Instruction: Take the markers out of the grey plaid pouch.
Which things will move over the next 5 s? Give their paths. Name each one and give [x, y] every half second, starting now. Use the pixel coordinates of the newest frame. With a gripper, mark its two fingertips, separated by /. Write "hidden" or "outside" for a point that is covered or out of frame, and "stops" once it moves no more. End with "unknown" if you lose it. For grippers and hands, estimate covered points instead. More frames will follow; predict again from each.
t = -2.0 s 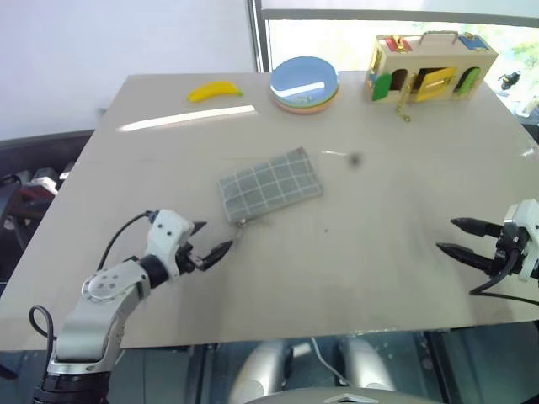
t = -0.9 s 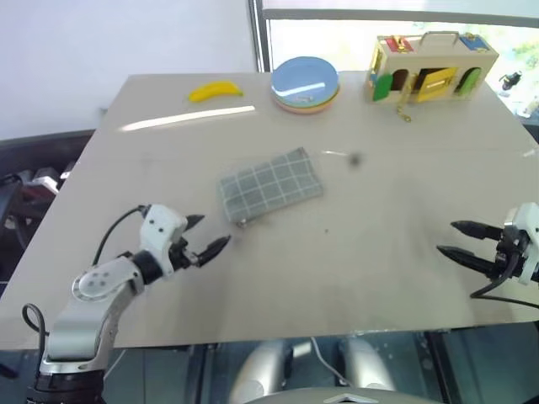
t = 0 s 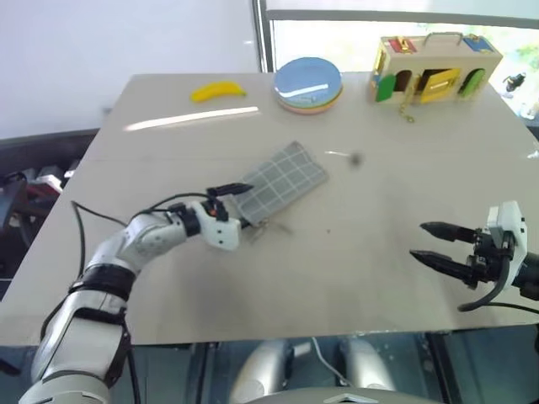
grey plaid pouch: [277, 183] [288, 178] [328, 187] [328, 186] [333, 186] [338, 185] [344, 185] [344, 185] [343, 186] [349, 194] [352, 198]
left gripper: [254, 186]/[257, 218] [274, 189]/[273, 199] [312, 203]/[309, 210] [313, 202]/[309, 210] [316, 200]/[312, 207] [316, 195]/[314, 202] [321, 193]/[318, 200] [323, 192]/[320, 200] [324, 192]/[322, 199] [327, 199]/[325, 206] [331, 205]/[332, 211]
right gripper: [419, 225]/[409, 252] [378, 209]/[365, 233] [324, 214]/[309, 229] [328, 218]/[325, 224] [350, 205]/[349, 209] [351, 196]/[349, 200] [347, 192]/[346, 195] [340, 196]/[339, 200] [335, 202]/[334, 205] [339, 200]/[339, 205] [342, 199]/[341, 205]

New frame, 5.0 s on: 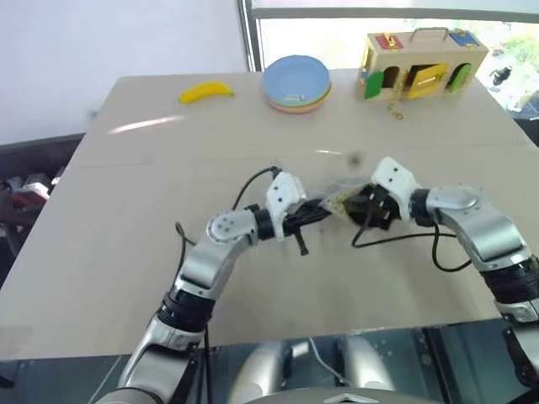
grey plaid pouch: [352, 198] [343, 194] [358, 192] [366, 188] [367, 192] [366, 192] [363, 192] [363, 190] [365, 186] [365, 178] [358, 179]
green highlighter marker: hidden hidden hidden hidden hidden hidden hidden hidden hidden [370, 182] [378, 189]
left gripper: [331, 205]/[332, 211] [334, 213]/[335, 220] [339, 205]/[340, 211] [340, 204]/[342, 211] [340, 204]/[342, 211] [340, 202]/[342, 208] [338, 200]/[340, 207] [337, 196]/[338, 202] [335, 192]/[337, 198] [330, 187]/[333, 193] [323, 185]/[326, 190]
right gripper: [342, 199]/[341, 205] [331, 189]/[329, 199] [343, 189]/[341, 200] [343, 193]/[343, 203] [346, 194]/[344, 204] [343, 191]/[342, 202] [339, 189]/[338, 200] [338, 190]/[338, 198] [342, 190]/[342, 196] [362, 179]/[362, 187] [389, 181]/[388, 191]

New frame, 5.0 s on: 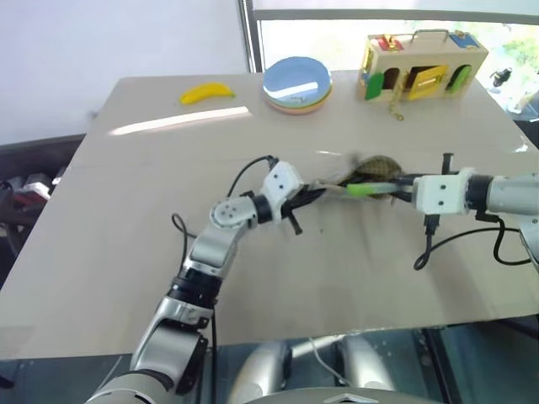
grey plaid pouch: [358, 179] [355, 179] [357, 179] [358, 179] [368, 197] [379, 218] [376, 215] [374, 212] [371, 208] stops
green highlighter marker: [378, 189] [444, 159] [440, 187] [436, 215] [439, 217] [439, 217] [437, 216] stops
left gripper: [323, 185]/[326, 190] [319, 189]/[322, 194] [321, 191]/[324, 197] [323, 194]/[326, 199] [341, 203]/[343, 209] [353, 219]/[355, 226] [350, 218]/[353, 224] [348, 216]/[350, 222] [342, 213]/[345, 218] [335, 210]/[338, 215] [334, 210]/[337, 215]
right gripper: [389, 181]/[388, 191] [451, 162]/[449, 171] [412, 170]/[410, 177] [373, 178]/[371, 183] [353, 197]/[353, 204] [361, 215]/[364, 229] [358, 214]/[361, 224] [355, 212]/[357, 219] [358, 207]/[359, 213] [364, 204]/[365, 211] [367, 207]/[368, 215]

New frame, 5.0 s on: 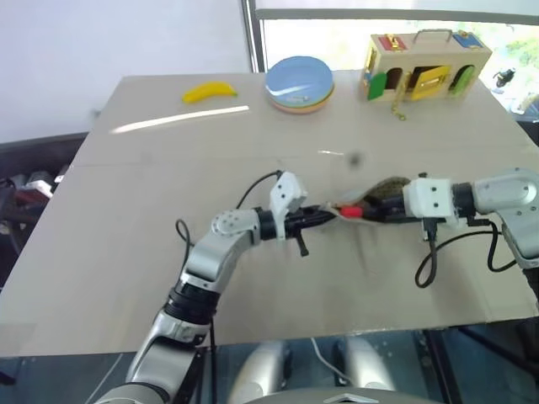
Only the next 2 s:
grey plaid pouch: [371, 204] [371, 195] [316, 144] [281, 159] [275, 173]
black marker with red cap: [373, 212] [382, 95] [443, 162] [419, 184] [422, 189]
left gripper: [334, 210]/[337, 215] [334, 202]/[336, 206] [281, 155]/[285, 160] [253, 174]/[257, 179] [238, 180]/[256, 206]
right gripper: [367, 207]/[368, 215] [376, 101]/[373, 117] [443, 165]/[439, 173] [461, 160]/[437, 193] [445, 188]/[423, 218]

